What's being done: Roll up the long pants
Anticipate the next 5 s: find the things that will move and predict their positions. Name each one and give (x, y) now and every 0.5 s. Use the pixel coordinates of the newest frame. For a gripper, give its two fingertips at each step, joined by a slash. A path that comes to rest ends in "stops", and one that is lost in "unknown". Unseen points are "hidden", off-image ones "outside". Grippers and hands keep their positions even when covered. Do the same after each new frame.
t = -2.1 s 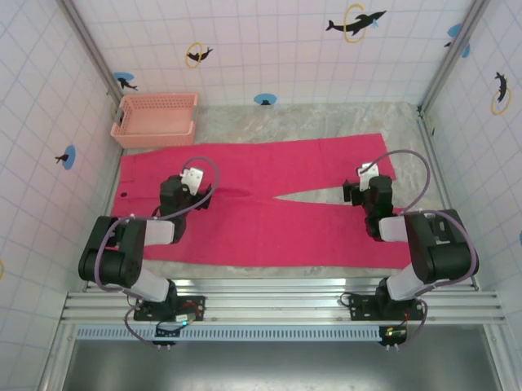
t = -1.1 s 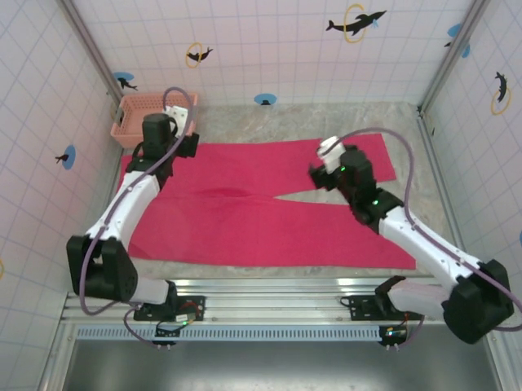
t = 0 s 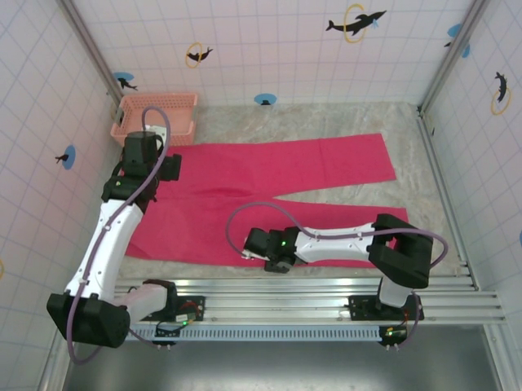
pink long pants: (254, 204) (254, 204) (254, 203) (256, 198) (258, 194) (259, 193) (260, 191) (262, 187) (268, 178) (264, 174) (264, 174)
robot's left gripper: (138, 152)/(172, 158) (139, 156)/(173, 162) (142, 159)/(174, 166) (170, 183)/(179, 185) (200, 203)/(220, 214) (207, 217)/(230, 231) (213, 230)/(226, 237) (206, 195)/(207, 195) (201, 158)/(201, 158) (196, 141)/(203, 149) (189, 142)/(205, 157)
robot's right gripper: (274, 261)/(277, 239) (276, 265)/(279, 245) (273, 256)/(273, 255) (278, 226)/(278, 225) (276, 206)/(277, 205) (279, 193)/(279, 193) (279, 186)/(279, 186) (280, 181)/(280, 181) (279, 157)/(279, 157) (270, 148)/(280, 143) (297, 164)/(315, 152)

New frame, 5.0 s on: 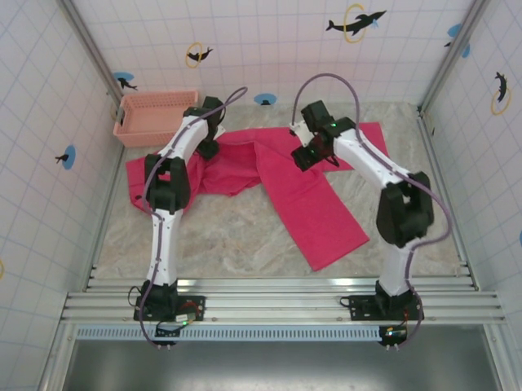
pink long pants: (264, 174) (264, 174) (264, 174) (261, 171) (252, 164) (248, 163) (245, 162) stops
robot's left gripper: (189, 142)/(205, 157) (192, 141)/(210, 157) (190, 134)/(211, 150) (184, 147)/(206, 163) (188, 152)/(210, 170) (179, 169)/(200, 189) (175, 184)/(194, 205) (177, 208)/(185, 219) (173, 211)/(173, 211) (143, 159)/(144, 159) (135, 157)/(154, 168)
robot's right gripper: (296, 163)/(314, 152) (295, 243)/(310, 227) (300, 245)/(308, 238) (321, 210)/(321, 210) (353, 151)/(354, 151) (359, 120)/(366, 120) (357, 126)/(372, 126) (365, 117)/(382, 117) (362, 128)/(378, 128) (360, 140)/(376, 139) (367, 153)/(384, 153)

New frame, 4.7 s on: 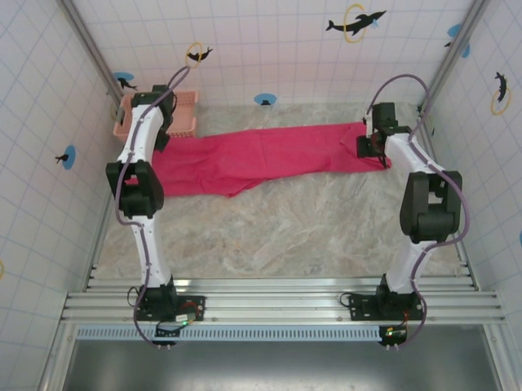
robot's left gripper: (141, 149)/(144, 151) (133, 154)/(159, 167) (149, 165)/(174, 176) (151, 167)/(175, 179) stops
robot's right gripper: (360, 149)/(376, 148) (366, 156)/(384, 156) (331, 142)/(347, 141) (330, 138)/(346, 134) (338, 138)/(352, 136) (345, 139)/(349, 139) (346, 141)/(348, 140) (341, 144)/(349, 144) (351, 143)/(353, 143) (387, 110)/(392, 110) (396, 134)/(415, 139)

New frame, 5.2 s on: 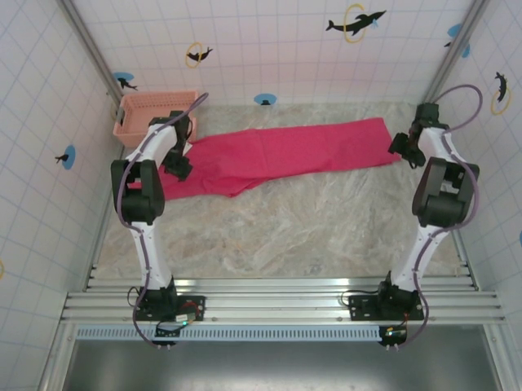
pink long pants: (255, 158) (255, 158) (255, 158) (266, 161) (289, 165) (285, 163) (268, 163) (255, 167) (246, 170) (244, 170) (241, 171)
robot's left gripper: (155, 167)/(179, 180) (162, 167)/(185, 180) (180, 164)/(203, 178) (223, 152)/(244, 165) (218, 168)/(239, 181) (161, 176)/(186, 183) (157, 179)/(182, 183) (147, 185)/(172, 184) (154, 187)/(178, 185) (154, 189)/(178, 187) (130, 181)/(158, 181)
robot's right gripper: (393, 150)/(412, 159) (383, 154)/(394, 168) (380, 152)/(384, 159) (395, 155)/(396, 157) (437, 137)/(438, 138) (420, 79)/(422, 80) (287, 106)/(289, 105) (215, 141)/(217, 141) (185, 151)/(187, 151) (176, 174)/(189, 174) (213, 141)/(230, 140)

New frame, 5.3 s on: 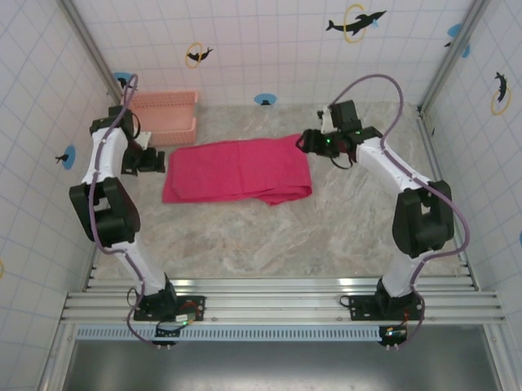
pink long pants: (240, 171) (240, 171) (251, 173) (273, 181) (291, 188) (287, 188) (284, 187) (281, 187) (281, 186) (279, 185) (276, 184)
robot's left gripper: (137, 173)/(164, 171) (184, 191)/(208, 190) (195, 185)/(220, 190) (237, 169)/(260, 171) (263, 152)/(283, 149) (262, 147)/(281, 140) (227, 144)/(247, 141) (216, 173)/(238, 188) (212, 185)/(233, 200) (211, 189)/(232, 205) (214, 192)/(235, 206)
robot's right gripper: (295, 143)/(312, 147) (298, 174)/(313, 177) (308, 184)/(308, 184) (314, 226)/(314, 226) (270, 240)/(283, 239) (253, 238)/(275, 233) (284, 231)/(304, 214) (307, 254)/(311, 230) (296, 254)/(299, 234) (298, 246)/(298, 241) (285, 236)/(285, 235)

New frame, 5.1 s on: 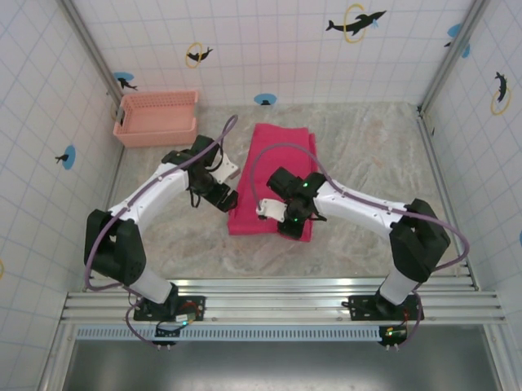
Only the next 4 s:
robot's left gripper: (214, 191)/(235, 206) (218, 188)/(239, 203) (236, 201)/(254, 217) (236, 191)/(255, 208) (233, 191)/(252, 206) (233, 191)/(252, 207) (234, 191)/(252, 207) (233, 191)/(251, 207) (229, 193)/(248, 208)
robot's right gripper: (283, 233)/(284, 232) (279, 222)/(279, 222) (281, 211)/(282, 211) (284, 208)/(284, 208) (297, 193)/(304, 187) (285, 237)/(289, 217) (282, 242)/(282, 224) (276, 222)/(276, 217) (276, 221)/(277, 218)

